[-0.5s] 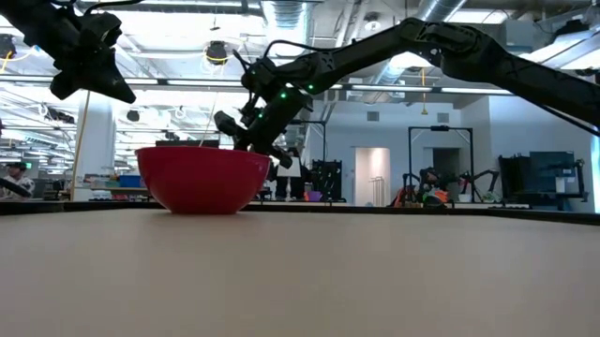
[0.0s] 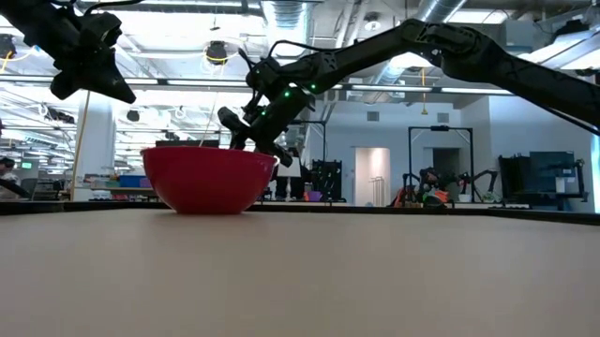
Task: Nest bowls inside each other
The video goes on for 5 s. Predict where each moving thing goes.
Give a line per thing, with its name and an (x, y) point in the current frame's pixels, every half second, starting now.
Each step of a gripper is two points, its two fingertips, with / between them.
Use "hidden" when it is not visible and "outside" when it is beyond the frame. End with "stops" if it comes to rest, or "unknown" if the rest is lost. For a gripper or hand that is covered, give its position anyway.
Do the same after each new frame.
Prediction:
robot's left gripper: (133, 101)/(133, 101) (133, 101)/(133, 101) (133, 101)/(133, 101) (152, 71)/(152, 71) (155, 17)/(155, 17) (156, 15)/(156, 15) (147, 33)/(147, 33) (144, 40)/(144, 40) (145, 44)/(145, 44) (159, 50)/(159, 50) (157, 91)/(157, 91)
robot's right gripper: (223, 163)/(237, 171) (225, 150)/(241, 162) (228, 115)/(242, 130) (230, 47)/(243, 72) outside outside (436, 37)/(432, 63) (451, 73)/(451, 74) (469, 103)/(469, 103) stops

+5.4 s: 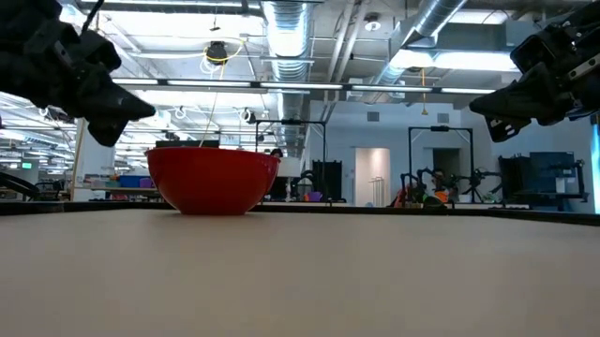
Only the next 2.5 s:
robot's left gripper: (150, 107)/(150, 107) (143, 127)/(143, 127) stops

